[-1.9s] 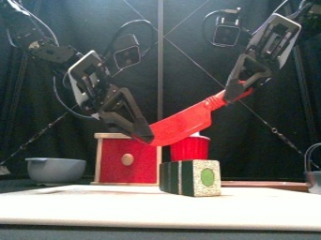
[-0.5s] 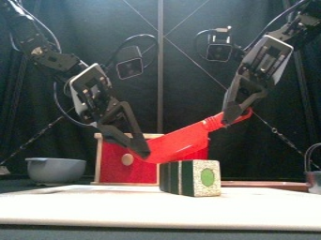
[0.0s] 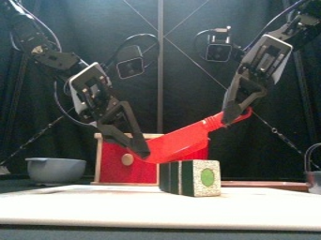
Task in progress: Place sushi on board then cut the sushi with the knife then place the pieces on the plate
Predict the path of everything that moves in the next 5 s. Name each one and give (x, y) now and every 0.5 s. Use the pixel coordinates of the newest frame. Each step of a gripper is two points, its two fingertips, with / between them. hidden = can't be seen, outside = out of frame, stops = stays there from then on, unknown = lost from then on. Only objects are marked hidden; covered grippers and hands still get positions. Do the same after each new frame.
red plastic knife: (187, 137) (187, 136) (187, 138) (187, 139) (185, 144) (186, 151) (193, 160) (195, 173) (196, 155) (194, 136) (195, 138)
left gripper: (147, 156)/(145, 154) (147, 155)/(145, 153) (147, 156)/(145, 154) (146, 157)/(144, 155) (145, 163)/(143, 160) (145, 168)/(143, 165) (149, 169)/(147, 166) (148, 177)/(146, 175) (150, 159)/(148, 157) (149, 141)/(147, 139) (149, 145)/(147, 143)
right gripper: (226, 124)/(223, 123) (226, 123)/(223, 122) (226, 125)/(223, 124) (227, 127)/(224, 126) (225, 132)/(222, 131) (228, 144)/(225, 142) (236, 160)/(233, 158) (238, 177)/(235, 175) (237, 158)/(234, 157) (235, 139)/(232, 137) (238, 137)/(235, 136)

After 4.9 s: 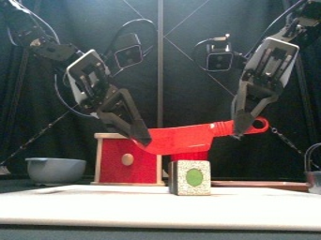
red plastic knife: (195, 137) (198, 141) (198, 144) (198, 157) (198, 165) (197, 150) (197, 138) (198, 140) (199, 142) (201, 154) (202, 165)
left gripper: (148, 144)/(146, 142) (149, 147)/(147, 145) (149, 153)/(147, 151) (148, 163)/(146, 160) (145, 171)/(143, 168) (145, 154)/(143, 152) (146, 142)/(144, 140) (146, 145)/(144, 143) (145, 149)/(143, 146) (144, 162)/(142, 159) (142, 173)/(140, 170)
right gripper: (238, 136)/(235, 135) (241, 143)/(238, 142) (241, 145)/(238, 144) (244, 160)/(241, 159) (246, 170)/(242, 168) (245, 155)/(242, 153) (246, 143)/(242, 142) (249, 144)/(245, 143) (252, 144)/(248, 143) (255, 158)/(251, 157) (259, 170)/(254, 168)

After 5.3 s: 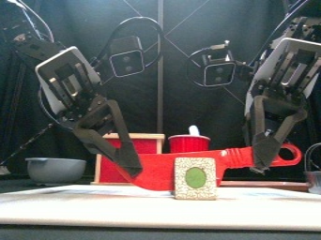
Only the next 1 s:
red plastic knife: (202, 167) (203, 137) (205, 106)
left gripper: (139, 175)/(137, 172) (136, 143)/(137, 148) (133, 112)/(137, 124)
right gripper: (260, 172)/(256, 169) (259, 142)/(255, 141) (258, 113)/(254, 112)

